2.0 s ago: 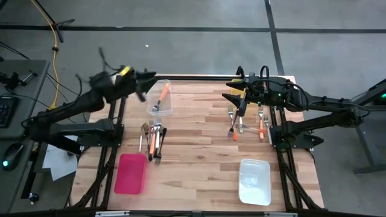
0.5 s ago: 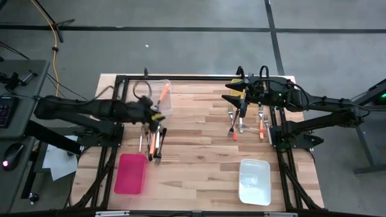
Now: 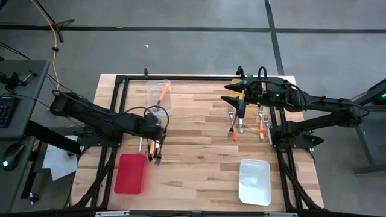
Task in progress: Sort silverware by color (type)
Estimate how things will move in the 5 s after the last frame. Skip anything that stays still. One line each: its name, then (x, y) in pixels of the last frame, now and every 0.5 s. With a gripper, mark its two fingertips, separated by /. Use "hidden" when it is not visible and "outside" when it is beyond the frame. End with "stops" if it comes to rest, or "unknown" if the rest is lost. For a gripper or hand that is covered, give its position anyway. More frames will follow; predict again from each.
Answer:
peach-handled fork: (154, 136) (154, 136) (154, 136) (153, 135) (153, 133) (169, 115) (182, 100) (180, 96) (173, 84) (162, 90) (161, 95)
robot's left gripper: (152, 131)/(157, 134) (151, 130)/(156, 132) (153, 131)/(157, 132) (157, 131)/(157, 131) (157, 128)/(157, 128) (175, 115)/(175, 115) (183, 97)/(183, 98) (183, 98)/(183, 98) (169, 81)/(169, 81) (161, 90)/(161, 90) (161, 92)/(161, 92)
robot's right gripper: (221, 96)/(225, 88) (216, 99)/(220, 91) (217, 100)/(220, 91) (217, 100)/(220, 91) (217, 100)/(220, 91) (217, 100)/(220, 91) (216, 105)/(217, 95) (215, 105)/(216, 95) (215, 105)/(216, 95) (214, 106)/(215, 97) (212, 107)/(213, 98)

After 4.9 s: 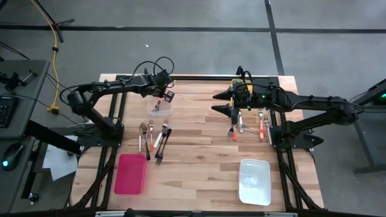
robot's left gripper: (161, 92)/(161, 92) (162, 95)/(162, 95) (160, 95)/(163, 97) (159, 87)/(164, 90) (161, 75)/(166, 79) (175, 96)/(178, 103) (174, 96)/(176, 104) (174, 97)/(177, 105) (174, 97)/(177, 105) (174, 95)/(177, 102) (174, 94)/(177, 101)
robot's right gripper: (212, 107)/(213, 98) (212, 107)/(213, 98) (212, 107)/(213, 98) (212, 107)/(213, 98) (211, 105)/(212, 95) (213, 104)/(214, 94) (213, 104)/(214, 94) (231, 104)/(238, 99) (255, 116)/(264, 115) (256, 120)/(265, 120) (261, 120)/(262, 120)

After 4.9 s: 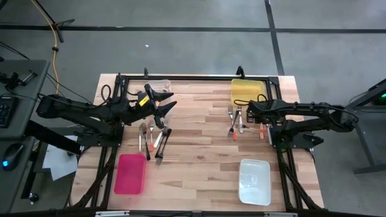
peach-handled fork: (261, 122) (261, 122) (256, 115) (245, 105) (222, 95) (212, 96) (205, 98) (200, 98) (197, 97) (176, 90) (165, 93)
small fork with orange tip: (253, 128) (253, 128) (252, 129) (248, 137) (247, 139) stops
robot's left gripper: (174, 94)/(177, 101) (174, 94)/(177, 101) (174, 94)/(177, 101) (174, 94)/(177, 101) (176, 98)/(178, 105) (181, 105)/(182, 112) (190, 107)/(191, 113) (205, 110)/(206, 117) (201, 106)/(202, 108) (177, 95)/(178, 97) (166, 101)/(167, 103)
robot's right gripper: (260, 120)/(263, 120) (260, 120)/(261, 120) (254, 111)/(254, 111) (247, 99)/(247, 99) (220, 91)/(220, 91) (210, 97)/(210, 97) (205, 98)/(205, 98) (200, 101)/(200, 100) (200, 102)/(200, 99) (216, 100)/(217, 93) (223, 99)/(225, 91)

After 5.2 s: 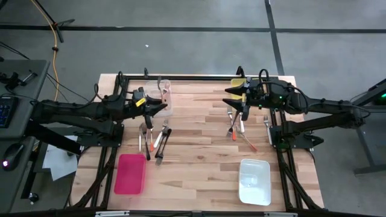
robot's left gripper: (166, 101)/(167, 103) (157, 95)/(158, 96) (156, 103)/(157, 104) (154, 105)/(156, 105) (153, 104)/(158, 107) (153, 96)/(158, 98) (153, 71)/(155, 77) (162, 86)/(163, 93) (165, 87)/(166, 94) stops
robot's right gripper: (223, 99)/(225, 91) (222, 101)/(224, 93) (217, 104)/(219, 96) (217, 104)/(219, 96) (217, 104)/(219, 96) (217, 104)/(219, 96) (217, 102)/(219, 94) (217, 100)/(218, 92) (217, 100)/(218, 92) (221, 110)/(223, 103) (245, 133)/(251, 128)

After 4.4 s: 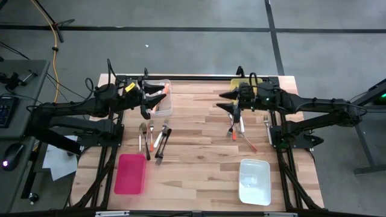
small fork with orange tip: (247, 140) (247, 140) (247, 140) (247, 140) (247, 140) (248, 138) (241, 131) (217, 118) (201, 109) (198, 110) (196, 110)
robot's left gripper: (165, 87)/(166, 94) (165, 87)/(166, 94) (165, 87)/(166, 94) (165, 87)/(166, 94) (165, 87)/(166, 94) (165, 87)/(166, 94) (166, 89)/(167, 96) (181, 97)/(181, 104) (189, 103)/(189, 110) (199, 105)/(199, 112) (199, 107)/(199, 107)
robot's right gripper: (217, 105)/(220, 97) (244, 129)/(249, 124) (247, 139)/(253, 135) (244, 139)/(250, 135) (247, 139)/(250, 137) (253, 137)/(253, 137) (233, 132)/(233, 132) (206, 115)/(206, 115) (201, 111)/(201, 111) (195, 114)/(195, 114) (196, 114)/(196, 114)

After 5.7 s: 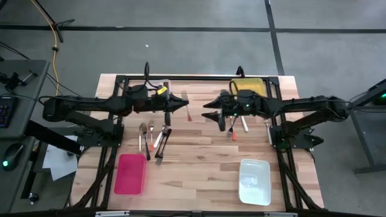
small fork with orange tip: (187, 106) (174, 108) (171, 115) (152, 142) (136, 168) (132, 176) stops
robot's left gripper: (189, 102)/(189, 102) (175, 104)/(175, 104) (174, 104)/(174, 104) (155, 141)/(155, 141) (141, 163)/(141, 163) (133, 170)/(133, 170) (134, 167)/(135, 167) (134, 166)/(135, 168) (132, 165)/(135, 170) (138, 159)/(141, 164) (151, 103)/(153, 108)
robot's right gripper: (203, 113)/(204, 106) (221, 100)/(223, 92) stops

